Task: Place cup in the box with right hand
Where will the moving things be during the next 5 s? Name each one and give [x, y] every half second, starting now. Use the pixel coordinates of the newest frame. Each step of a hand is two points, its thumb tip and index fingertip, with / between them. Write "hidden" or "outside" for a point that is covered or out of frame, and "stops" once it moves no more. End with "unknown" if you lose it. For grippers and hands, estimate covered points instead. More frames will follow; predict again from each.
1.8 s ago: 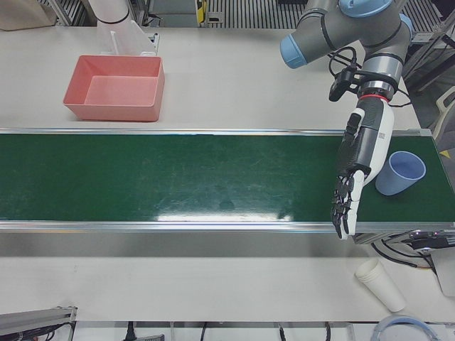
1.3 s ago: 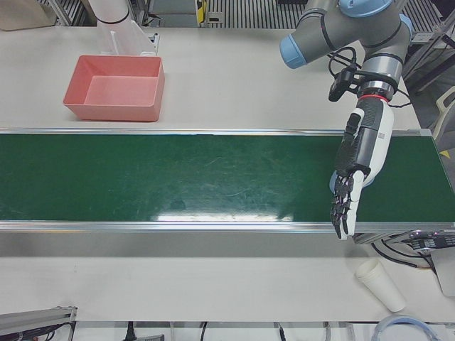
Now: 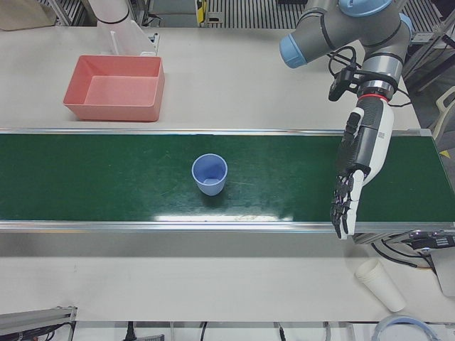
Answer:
blue plastic cup: [210, 174] [156, 174] [101, 173] [45, 173] [11, 173] hidden hidden hidden hidden hidden hidden

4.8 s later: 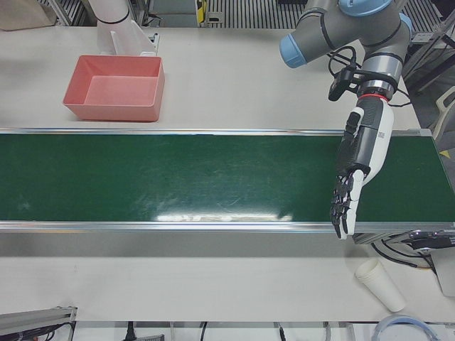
blue plastic cup: hidden hidden hidden [79, 51] [107, 79] [129, 99] [135, 104] stops
left robot hand: outside outside outside [73, 30]/[87, 55] [73, 22]/[84, 56] [73, 17]/[82, 58] outside outside outside outside outside

